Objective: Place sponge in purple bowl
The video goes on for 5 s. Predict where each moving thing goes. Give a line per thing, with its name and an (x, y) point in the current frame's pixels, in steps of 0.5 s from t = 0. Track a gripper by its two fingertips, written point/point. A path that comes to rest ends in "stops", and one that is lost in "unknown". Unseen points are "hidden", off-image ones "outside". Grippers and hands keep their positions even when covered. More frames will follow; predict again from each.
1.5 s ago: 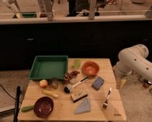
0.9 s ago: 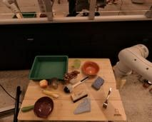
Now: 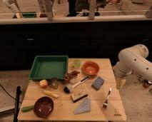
robot's right gripper: (118, 90)/(113, 72) (118, 89)/(113, 72) (118, 90)/(113, 73) (117, 92)/(112, 75) (113, 92)/(107, 75) (113, 93)/(106, 76) (109, 93)/(102, 77) (104, 94)/(97, 78) (101, 95)/(95, 79) (100, 95)/(94, 80) (99, 95)/(95, 82)

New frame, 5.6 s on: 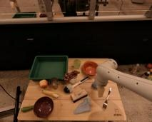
robot's right gripper: (99, 97)/(95, 82) (100, 93)/(93, 80) (100, 92)/(90, 80) (102, 91)/(90, 80) (103, 90)/(91, 79) (104, 89)/(92, 79) (104, 90)/(92, 80) (104, 90)/(92, 81) (103, 90)/(93, 82) (102, 90)/(95, 83) (102, 90)/(96, 84)

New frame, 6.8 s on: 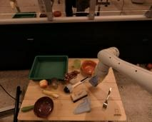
blue sponge: (95, 80) (91, 80) (87, 80) (81, 81) (74, 83) (68, 85) (61, 86) (54, 88) (51, 90) (48, 92) (47, 94)
robot's right gripper: (97, 83)/(95, 82) (94, 83)/(92, 81) (89, 83)/(88, 81) (84, 83)/(83, 82) (76, 83)/(75, 82) (70, 85)/(68, 84) (62, 87)/(60, 86) (58, 89)/(56, 88) (54, 91)/(52, 90) (51, 93)/(49, 92) (50, 95)/(48, 94)

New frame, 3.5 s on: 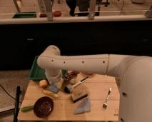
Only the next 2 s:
blue sponge: (54, 88) (51, 90) (48, 92) (47, 94) (45, 97)
robot's right gripper: (58, 89)/(56, 88) (54, 91)/(52, 90) (51, 93)/(49, 92) (50, 95)/(48, 94) (48, 98)/(46, 97)

